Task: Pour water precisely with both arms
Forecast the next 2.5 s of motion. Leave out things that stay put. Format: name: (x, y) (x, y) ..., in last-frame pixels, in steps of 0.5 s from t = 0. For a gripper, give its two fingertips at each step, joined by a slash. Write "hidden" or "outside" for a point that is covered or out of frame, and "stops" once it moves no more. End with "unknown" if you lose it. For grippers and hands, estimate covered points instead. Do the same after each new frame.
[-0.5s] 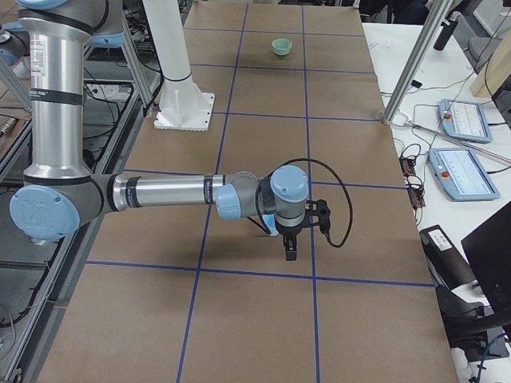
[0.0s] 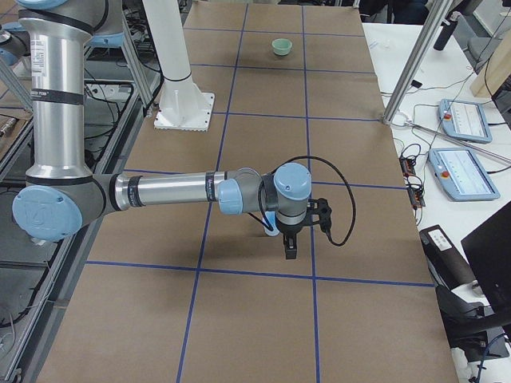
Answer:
robot's right gripper: (287, 227)/(290, 254) (291, 221)/(294, 248) (286, 220)/(288, 248) (283, 218)/(285, 246) (280, 218)/(282, 244) (281, 223)/(283, 250)

